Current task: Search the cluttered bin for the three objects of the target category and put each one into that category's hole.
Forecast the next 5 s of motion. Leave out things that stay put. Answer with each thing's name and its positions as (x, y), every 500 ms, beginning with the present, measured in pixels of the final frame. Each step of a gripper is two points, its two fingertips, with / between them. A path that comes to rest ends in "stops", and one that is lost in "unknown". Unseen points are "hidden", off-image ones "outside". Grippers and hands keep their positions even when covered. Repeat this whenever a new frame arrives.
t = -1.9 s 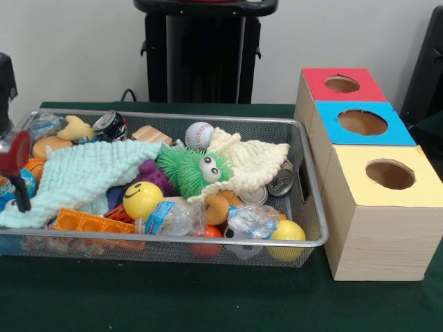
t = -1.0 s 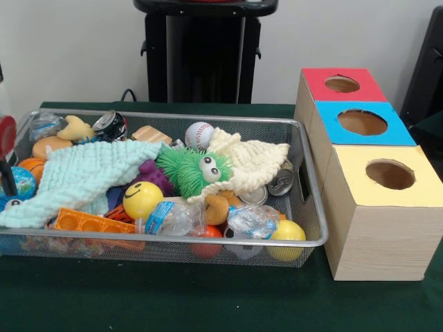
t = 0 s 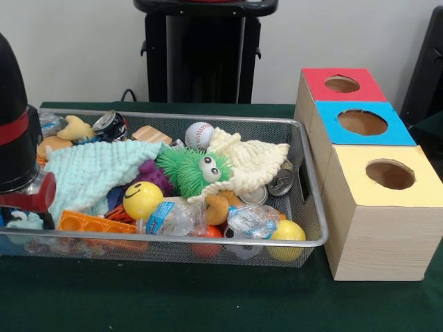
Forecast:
mint green cloth: (82, 181) (82, 182) (85, 182) (99, 172) (141, 162) (190, 170) (226, 163) (230, 183) stops
long orange toy brick: (102, 232) (104, 232) (105, 232) (124, 224) (127, 226) (126, 227) (111, 230) stops
crushed plastic bottle with blue label: (174, 221) (174, 221) (174, 221) (186, 219) (187, 218) (187, 219) (183, 221) stops
gripper: (40, 238)/(13, 236) (41, 242)/(15, 240) (37, 242)/(37, 242) (61, 221)/(61, 221) (145, 154)/(145, 154) (226, 115)/(226, 115) (274, 96)/(267, 97) (295, 90)/(263, 89) (269, 93)/(238, 90) (191, 128)/(161, 122) (82, 180)/(55, 170)

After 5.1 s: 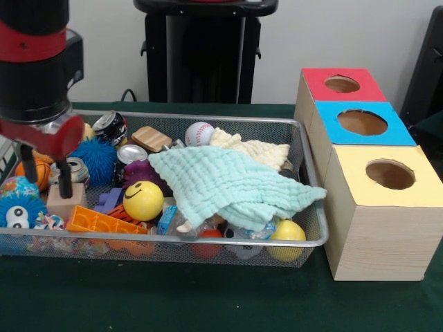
long orange toy brick: (111, 230) (111, 230) (111, 230) (111, 230) (111, 230) (111, 230) (111, 230) (115, 229) (121, 228) stops
gripper: (58, 191)/(32, 180) (25, 217)/outside (35, 226)/(8, 215) (46, 227)/(17, 217) (55, 220)/(25, 211) (76, 212)/(45, 206) (86, 222)/(56, 216) (97, 232)/(69, 227) (102, 230)/(74, 225) (104, 224)/(76, 219) (110, 212)/(82, 208)

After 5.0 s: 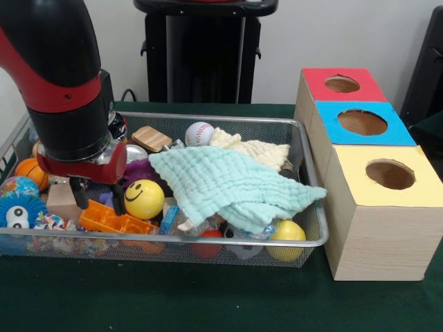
long orange toy brick: (121, 226) (121, 226) (119, 228) (113, 229) (108, 229) (106, 229) (98, 225) stops
crushed plastic bottle with blue label: (186, 221) (186, 221) (186, 221) (182, 220) (178, 220) (176, 220) (170, 221) stops
gripper: (109, 214)/(82, 210) (113, 211)/(85, 207) (110, 215)/(83, 211) (102, 221)/(75, 217) (93, 224)/(66, 219) (92, 224)/(64, 220) (78, 189)/(49, 184) (59, 163)/(29, 157) (68, 171)/(38, 166) (65, 198)/(36, 193) (68, 207)/(39, 202)

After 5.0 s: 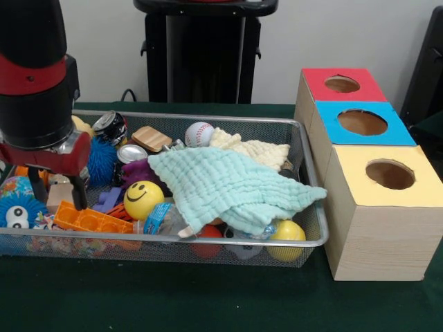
gripper: (68, 207)/(39, 202) (70, 214)/(41, 209) (51, 226)/(22, 220) (40, 228)/(10, 221) (36, 224)/(6, 217) (39, 221)/(9, 215) (54, 220)/(25, 214) (62, 222)/(34, 216) (70, 226)/(43, 221) (71, 230)/(44, 224) (70, 234)/(43, 229)

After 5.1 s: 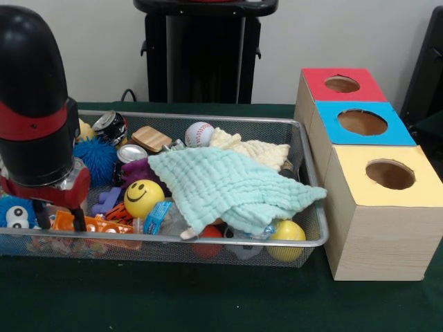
mint green cloth: (230, 189) (230, 189) (230, 189) (230, 189) (230, 189) (234, 187) (242, 185) (236, 191) stops
long orange toy brick: (96, 231) (96, 231) (99, 228) (102, 220) (103, 220) (110, 208) (129, 176) (205, 72) (263, 39) (252, 95) (233, 158)
yellow smiley ball: (144, 200) (144, 200) (144, 200) (144, 200) (144, 200) (149, 193) (157, 182) (119, 224) (123, 228) stops
crushed plastic bottle with blue label: (170, 221) (170, 221) (170, 221) (170, 222) (171, 221) (181, 214) (200, 202) (163, 210) (156, 206) stops
gripper: (70, 234)/(43, 229) (70, 235)/(43, 230) (75, 225)/(48, 221) (87, 210)/(61, 206) (86, 210)/(64, 206) (74, 223)/(53, 219) (97, 182)/(76, 179) (162, 81)/(138, 80) (231, 31)/(206, 32) (246, 39)/(216, 39) (223, 66)/(193, 64)

